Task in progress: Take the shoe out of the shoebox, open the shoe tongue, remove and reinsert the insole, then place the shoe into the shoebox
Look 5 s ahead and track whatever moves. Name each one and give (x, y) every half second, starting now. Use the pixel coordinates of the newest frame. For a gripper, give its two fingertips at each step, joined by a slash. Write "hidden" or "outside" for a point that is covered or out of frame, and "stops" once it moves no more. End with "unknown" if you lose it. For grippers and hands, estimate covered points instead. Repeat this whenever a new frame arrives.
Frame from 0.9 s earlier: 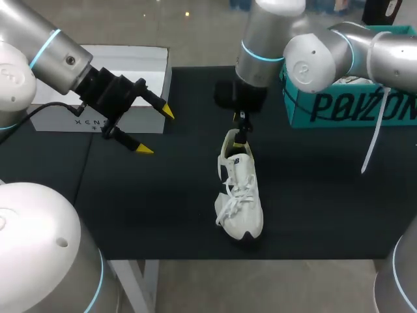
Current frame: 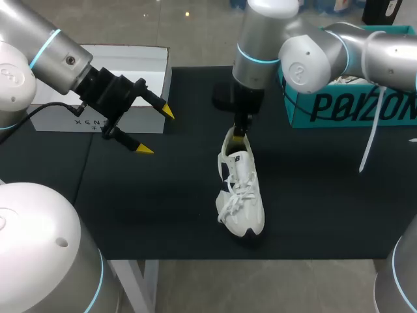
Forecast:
white sneaker: (240, 185) (249, 171) (269, 113) (284, 92) (299, 70) (315, 50) (332, 34) (326, 29) (345, 22) (351, 32) (356, 42)
robot's right gripper: (236, 142)/(236, 134) (236, 128)/(236, 126) (261, 66)/(262, 63) (301, 31)/(302, 28) (302, 31)/(302, 29) (340, 4)/(342, 2) (372, 0)/outside outside outside (404, 17)/(408, 17) (404, 29)/(407, 29)

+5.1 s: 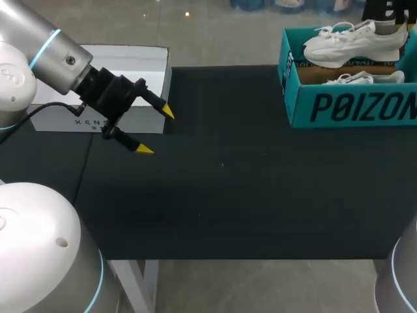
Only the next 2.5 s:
white sneaker: (357, 44) (357, 43) (358, 47) (355, 56) (351, 63) (350, 66)
robot's right gripper: (404, 29)/(407, 29) (402, 29)/(405, 29) (403, 32)/(406, 32) (400, 44)/(403, 44) (395, 53)/(398, 53) (393, 62)/(396, 62)

